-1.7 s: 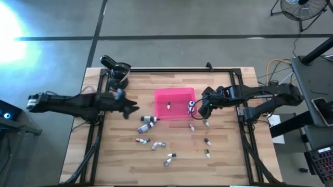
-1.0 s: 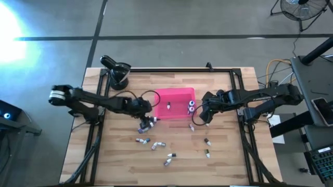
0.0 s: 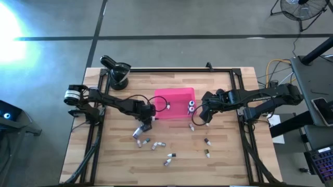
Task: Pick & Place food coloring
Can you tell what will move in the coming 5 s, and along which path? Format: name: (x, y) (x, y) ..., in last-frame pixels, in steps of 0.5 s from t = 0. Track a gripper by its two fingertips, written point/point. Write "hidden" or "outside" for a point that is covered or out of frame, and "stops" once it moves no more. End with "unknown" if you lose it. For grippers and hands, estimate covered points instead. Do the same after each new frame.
large black food coloring bottle: (148, 119) (148, 119) (148, 119) (144, 119) (144, 120) (143, 121) (143, 120) (143, 119) hidden (136, 100) (131, 99)
robot's left gripper: (149, 116)/(151, 122) (149, 120)/(151, 124) (150, 117)/(152, 121) (145, 118)/(147, 122) (144, 115)/(148, 120) (147, 115)/(151, 120) (149, 116)/(152, 120) (150, 115)/(151, 117) (147, 98)/(149, 99) (139, 96)/(141, 97) (132, 95)/(134, 95)

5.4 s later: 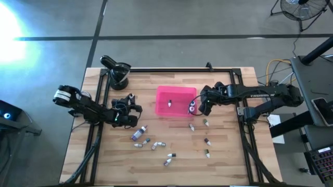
large black food coloring bottle: (131, 100) (135, 101) (136, 103) (135, 107) (134, 110) (133, 119) (133, 123) (132, 123) (134, 122) (133, 123) hidden
robot's left gripper: (133, 96)/(135, 96) (137, 97)/(141, 98) (138, 100)/(143, 102) (134, 102)/(139, 104) (136, 103)/(140, 105) (132, 115)/(136, 118) (130, 129)/(134, 130) (133, 132)/(138, 133) (133, 130)/(137, 131) (132, 132)/(134, 132) (116, 138)/(117, 139)

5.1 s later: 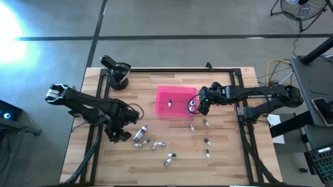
robot's left gripper: (112, 142)/(114, 143) (103, 148)/(105, 149) (103, 146)/(106, 150) (106, 145)/(110, 149) (112, 136)/(118, 138) (108, 144)/(114, 145) (106, 146)/(112, 147) (108, 146)/(114, 147) (108, 147)/(112, 148) (116, 143)/(119, 143) (140, 107)/(142, 107)
robot's right gripper: (201, 101)/(204, 95) (201, 100)/(204, 94) (201, 98)/(205, 93) (201, 97)/(205, 92) (201, 97)/(205, 92) (199, 96)/(203, 91) (199, 97)/(203, 91) (199, 97)/(203, 91) (199, 97)/(203, 91) (199, 97)/(203, 91) (202, 94)/(207, 89)

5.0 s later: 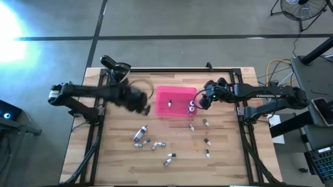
robot's left gripper: (140, 107)/(142, 107) (159, 90)/(161, 92) (161, 91)/(162, 93) (160, 87)/(161, 89) (158, 85)/(160, 88) (153, 86)/(156, 90) (141, 119)/(144, 122) (143, 125)/(146, 127) (143, 127)/(147, 130) (143, 127)/(146, 128) (145, 125)/(147, 127)
robot's right gripper: (202, 94)/(207, 89) (209, 94)/(215, 90) stops

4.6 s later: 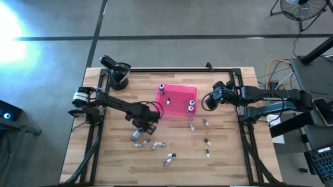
large purple food coloring bottle: (138, 133) (144, 129) hidden (141, 102) hidden hidden hidden (143, 106) stops
robot's left gripper: (142, 127)/(145, 129) (148, 123)/(150, 124) (152, 104)/(154, 105) (143, 98)/(145, 99) (140, 100)/(143, 101) (142, 101)/(146, 102) (134, 97)/(139, 97) (131, 95)/(136, 96) (138, 100)/(143, 101) (138, 98)/(143, 99) (140, 93)/(144, 94)

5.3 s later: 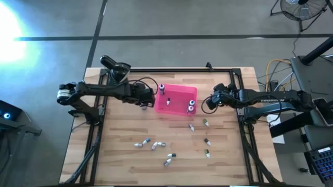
large black food coloring bottle: (162, 89) (162, 89) (162, 89) (162, 89) (162, 89) (162, 89) (166, 89) (169, 88) stops
large purple food coloring bottle: (144, 105) (144, 106) (144, 106) (145, 106) (150, 105) hidden hidden (149, 100) (149, 101) (148, 102) (145, 105)
small dark dropper bottle: (168, 101) (168, 101) (168, 101) (168, 101) (168, 101) (168, 101) (170, 101) (174, 100) stops
robot's left gripper: (141, 99)/(146, 100) (142, 101)/(146, 102) (140, 101)/(144, 102) (143, 101)/(145, 101) (147, 97)/(147, 98) (149, 101)/(150, 101) (154, 104)/(158, 105) (153, 101)/(157, 102) (153, 92)/(156, 94) (153, 97)/(156, 99) (150, 100)/(152, 101)

